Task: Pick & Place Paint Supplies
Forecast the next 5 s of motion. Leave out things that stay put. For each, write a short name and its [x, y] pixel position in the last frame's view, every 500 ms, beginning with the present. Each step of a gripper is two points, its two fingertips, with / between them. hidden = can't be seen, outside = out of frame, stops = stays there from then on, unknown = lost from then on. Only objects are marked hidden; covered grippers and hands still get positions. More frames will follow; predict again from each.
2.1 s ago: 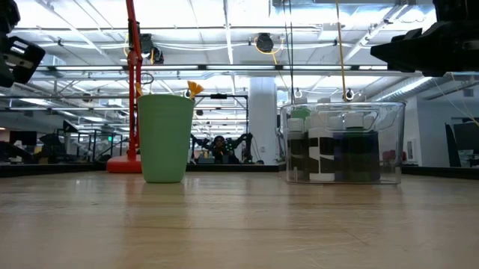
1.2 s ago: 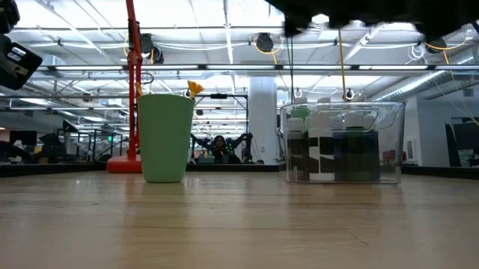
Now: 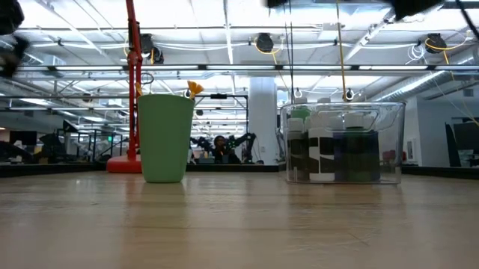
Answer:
brown paint bottle with white cap: hidden hidden hidden hidden hidden hidden hidden [269, 10] [298, 76] [304, 81] [301, 80]

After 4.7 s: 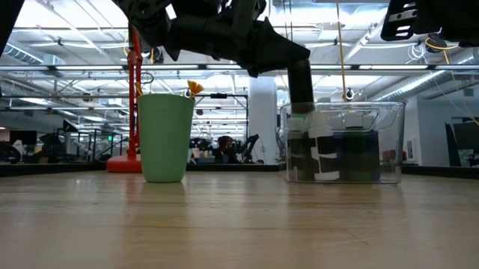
brown paint bottle with white cap: [300, 81] [302, 79] [297, 89] [299, 100] [304, 118] [309, 138] [311, 146] stops
white paint bottle with black label: [323, 146] [324, 147] [326, 147] [326, 147] [330, 147] [334, 147] stops
left gripper: [309, 52]/[304, 56] [312, 50]/[306, 54] [308, 61]/[303, 64] [310, 71]/[305, 74] [303, 67]/[299, 73] [293, 59]/[291, 70] outside [150, 33]/[147, 36] [129, 30]/[127, 32] [126, 55]/[125, 58] [124, 79]/[123, 83]
right gripper: outside outside outside outside outside outside [369, 28]/[368, 33] [356, 40]/[356, 43] [379, 22]/[379, 25] [369, 43]/[369, 47] [358, 65]/[359, 69]

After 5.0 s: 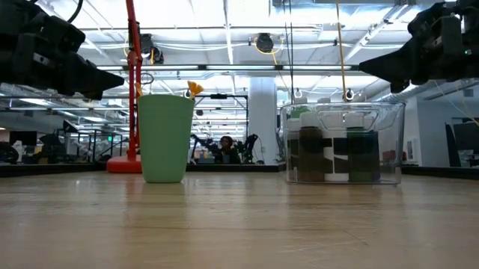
left gripper: [124, 79]/[123, 83] [124, 86]/[122, 90] [124, 92]/[122, 96] stops

